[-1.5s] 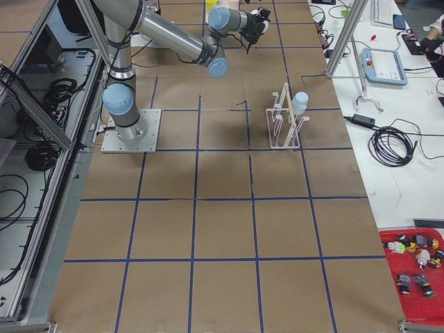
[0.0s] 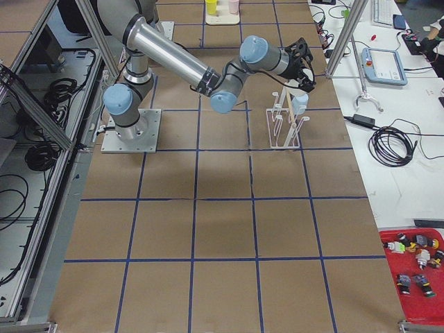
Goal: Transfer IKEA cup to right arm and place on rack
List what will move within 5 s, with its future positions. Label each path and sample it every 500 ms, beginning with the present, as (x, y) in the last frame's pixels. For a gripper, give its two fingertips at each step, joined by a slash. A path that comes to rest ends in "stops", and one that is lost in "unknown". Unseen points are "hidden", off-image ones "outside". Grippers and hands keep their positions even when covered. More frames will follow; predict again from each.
white cup: (299, 82) (312, 98) (315, 108) (309, 111) (307, 113) (305, 116) (304, 121) stops
robot's right gripper: (312, 75)/(316, 87) (326, 94)/(332, 104) (326, 99)/(332, 110) (319, 103)/(325, 113) (316, 105)/(322, 115) (315, 107)/(320, 117) (313, 104)/(319, 120) (314, 99)/(321, 116) (306, 86)/(312, 104) (284, 72)/(287, 89) (265, 52)/(267, 68)

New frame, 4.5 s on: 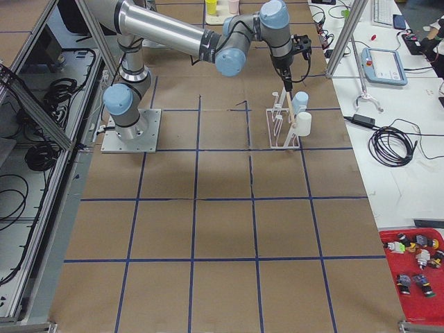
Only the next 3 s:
robot's right gripper: (285, 73)/(289, 91) (267, 53)/(269, 69) (240, 49)/(240, 63) (232, 42)/(232, 57) stops

